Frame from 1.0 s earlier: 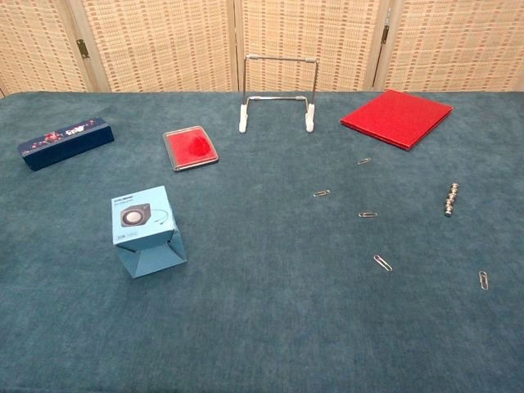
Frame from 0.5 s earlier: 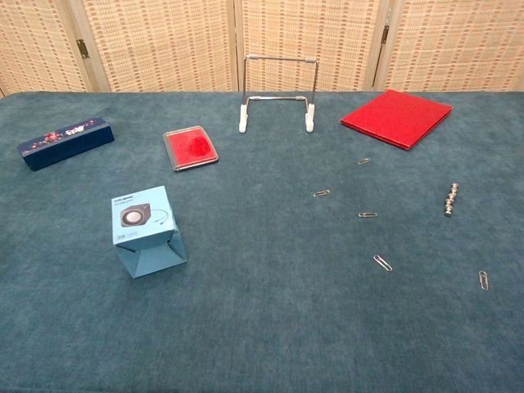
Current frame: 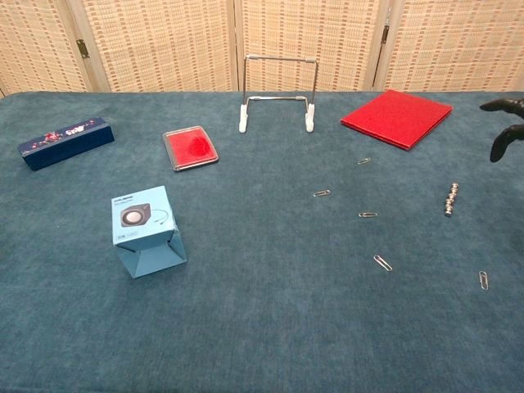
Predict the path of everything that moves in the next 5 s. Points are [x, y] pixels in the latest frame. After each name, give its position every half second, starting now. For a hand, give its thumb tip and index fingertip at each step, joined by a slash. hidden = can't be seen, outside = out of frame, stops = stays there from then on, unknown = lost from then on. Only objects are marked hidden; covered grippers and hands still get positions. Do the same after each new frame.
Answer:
silver magnetic bead rod: [451, 200] [451, 200] [451, 200] [451, 199] [450, 197] [447, 194] [436, 186] [402, 193] [372, 206] [372, 202] [382, 191]
silver paper clip: [368, 214] [368, 214] [368, 214] [368, 214] [368, 214] [368, 214] [368, 214] [368, 214] [368, 214] [371, 208] [379, 192]
right robot hand: [522, 185]/[494, 160] [486, 215]/[464, 193] [455, 212]/[442, 196] [451, 213]/[444, 202] [449, 211]/[444, 203] [446, 208]/[441, 202] [436, 197]/[433, 189] [403, 201]/[400, 191] [374, 211]/[371, 202] [374, 208]/[371, 198] [383, 196]/[381, 187]

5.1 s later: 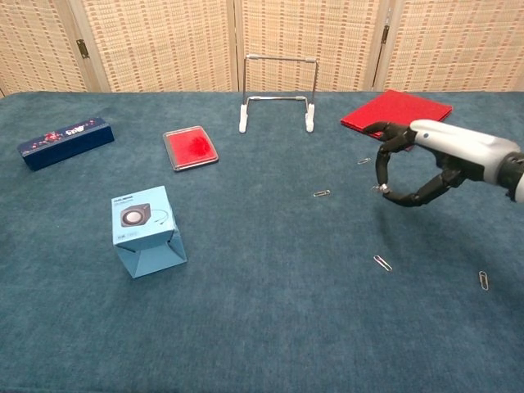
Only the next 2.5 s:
silver magnetic bead rod: [384, 188] [502, 153] hidden [510, 201] [507, 209] [506, 211]
silver paper clip: [381, 188] [497, 147] hidden [520, 201] stops
right robot hand: [385, 194]/[382, 184] [502, 160]/[500, 149] outside [522, 192]/[499, 160] outside outside

